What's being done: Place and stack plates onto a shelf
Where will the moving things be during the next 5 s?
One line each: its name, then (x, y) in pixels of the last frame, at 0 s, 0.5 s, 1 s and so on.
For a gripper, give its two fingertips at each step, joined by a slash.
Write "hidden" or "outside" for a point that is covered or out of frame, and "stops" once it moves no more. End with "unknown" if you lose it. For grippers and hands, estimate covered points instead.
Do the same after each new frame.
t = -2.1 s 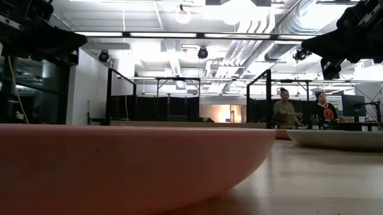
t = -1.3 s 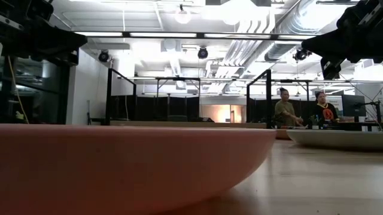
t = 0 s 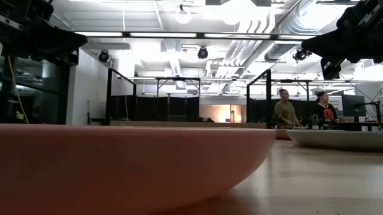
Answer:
peach plate: (298, 134) (298, 134) (298, 134) (298, 134) (298, 134) (297, 133) (296, 133) (295, 121) (293, 102) (257, 69) (226, 57)
robot's right gripper: (303, 45)/(303, 45) (307, 3)/(307, 3) (300, 45)/(304, 47) (311, 100)/(324, 102) (324, 125)/(337, 126) (327, 133)/(338, 134) (329, 138)/(331, 138) (325, 120)/(325, 120) (323, 97)/(323, 97) (300, 48)/(300, 48) (233, 47)/(233, 47)

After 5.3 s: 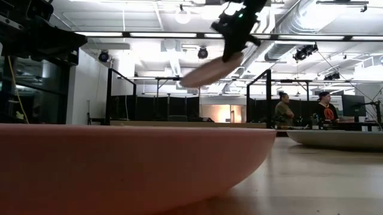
peach plate: (212, 70) (217, 99) (221, 99) (225, 106) (229, 113) (232, 117) stops
robot's right gripper: (224, 63)/(224, 63) (228, 85)/(228, 85) (234, 86)/(234, 86) (236, 87)/(238, 86) (236, 75)/(241, 73) (268, 57)/(273, 55) (299, 84)/(300, 84) (282, 115)/(282, 115) (269, 119)/(269, 119) (262, 124)/(262, 124) (257, 120)/(257, 120)

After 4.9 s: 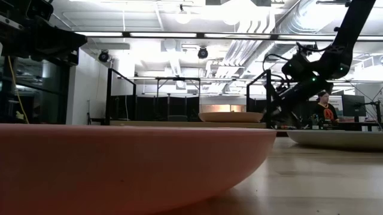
robot's left gripper: (86, 40)/(86, 40) (86, 40)/(86, 40) (86, 40)/(86, 40) (86, 40)/(86, 40) (86, 40)/(86, 40) (86, 36)/(86, 36) (86, 26)/(86, 26) stops
robot's right gripper: (258, 120)/(258, 120) (255, 118)/(255, 118) (256, 121)/(256, 121) (273, 99)/(273, 99) (280, 55)/(280, 55) (260, 14)/(260, 14) (255, 15)/(255, 15) (281, 54)/(282, 58) (312, 122)/(319, 121) (321, 142)/(328, 140) (326, 135)/(327, 135)

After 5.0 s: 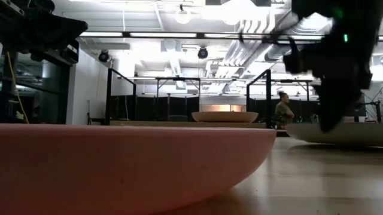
white plate: (345, 134) (287, 90) (206, 47) (175, 59) (165, 82) (160, 91) (160, 95) (160, 100) (159, 100) (154, 108) (151, 113)
robot's right gripper: (324, 132)/(324, 132) (275, 48)/(275, 48) (208, 2)/(208, 2) (176, 39)/(176, 39) (165, 69)/(165, 69) (159, 82)/(159, 82) (153, 90)/(153, 90) (155, 92)/(155, 92) (154, 90)/(155, 90) (153, 90)/(155, 89) (194, 72)/(194, 74)

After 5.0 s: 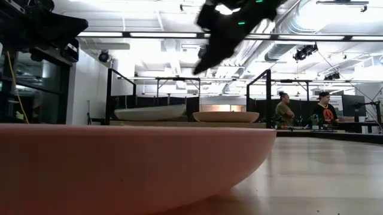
pink plate: (114, 167) (114, 167) (114, 167) (114, 167) (114, 167) (114, 167) (111, 159) (141, 160) (224, 116) (236, 21) (280, 49)
robot's left gripper: (87, 24)/(87, 24) (87, 24)/(87, 24) (90, 33)/(90, 33) (88, 33)/(88, 33) (88, 33)/(88, 33) (88, 34)/(88, 34) (88, 35)/(88, 35) (88, 33)/(88, 33) stops
robot's right gripper: (194, 72)/(194, 74) (233, 11)/(232, 19) (211, 15)/(212, 21) (208, 20)/(209, 26) (214, 38)/(214, 47) (230, 114)/(235, 126) (209, 135)/(218, 143) (204, 138)/(204, 139) (247, 97)/(247, 97) (264, 28)/(264, 28) (311, 38)/(311, 38)

